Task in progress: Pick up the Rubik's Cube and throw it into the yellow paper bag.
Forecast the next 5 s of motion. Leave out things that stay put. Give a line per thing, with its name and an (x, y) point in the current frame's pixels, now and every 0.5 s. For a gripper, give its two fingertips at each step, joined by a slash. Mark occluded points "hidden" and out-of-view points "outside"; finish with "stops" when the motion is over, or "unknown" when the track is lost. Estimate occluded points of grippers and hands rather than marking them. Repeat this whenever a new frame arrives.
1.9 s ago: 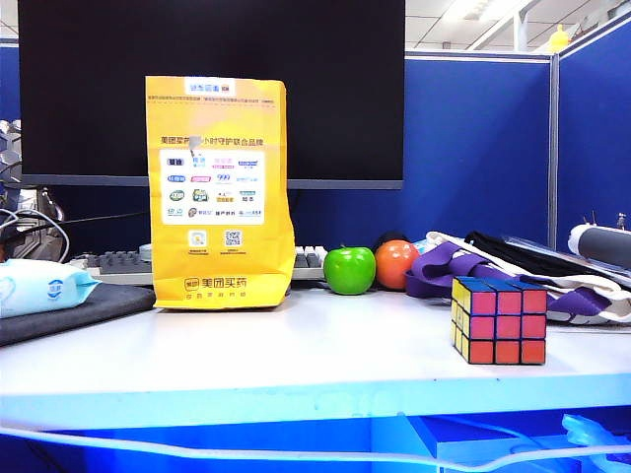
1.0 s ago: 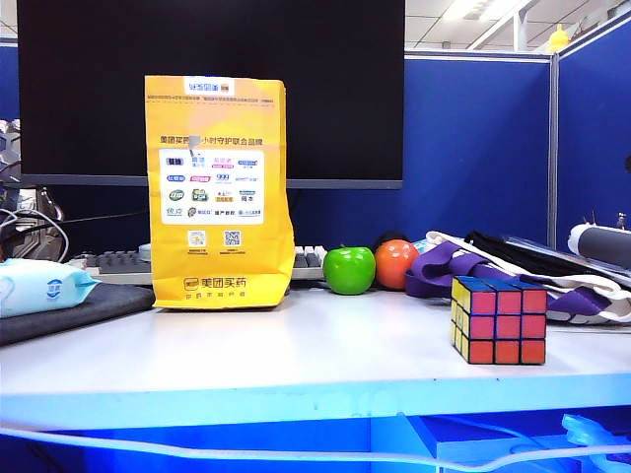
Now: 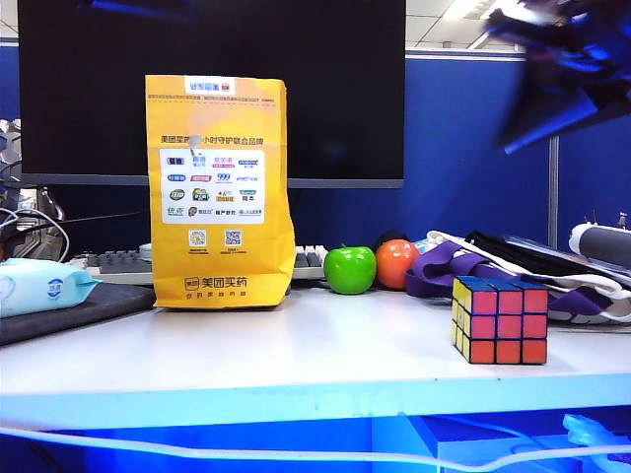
Rubik's Cube: (499, 319) (499, 319) (500, 320) (506, 322) (508, 322) (499, 320) (427, 153) (349, 43) (280, 20) (253, 28) (242, 57)
robot's left gripper: (196, 18)/(196, 18) (204, 27)/outside (269, 57)/outside (286, 87)/(299, 27) (289, 81)/(305, 29) (283, 87)/(302, 43) (205, 16)/(261, 21) outside outside (127, 3)/outside (127, 3)/outside
robot's right gripper: (506, 147)/(511, 148) (448, 185)/(521, 193) (444, 269)/(517, 270) (470, 296)/(546, 292) (475, 309)/(557, 308) (480, 334)/(534, 334) (414, 213)/(458, 220) outside outside/(272, 28) (234, 34)/(262, 60) (227, 40)/(260, 73)

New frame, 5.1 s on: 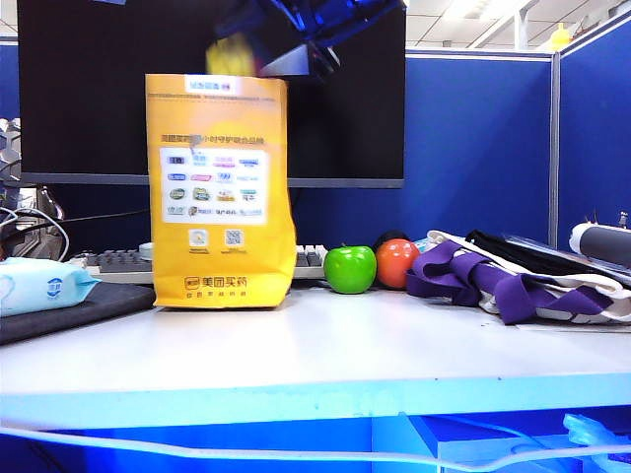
robot's left gripper: (127, 3)/outside (131, 11)/outside outside outside outside outside outside outside outside outside outside
robot's right gripper: (223, 35)/(262, 74) (224, 11)/(265, 55) outside outside outside outside outside (562, 104)/(562, 104) (515, 151)/(515, 151) outside (625, 132)/(625, 132)

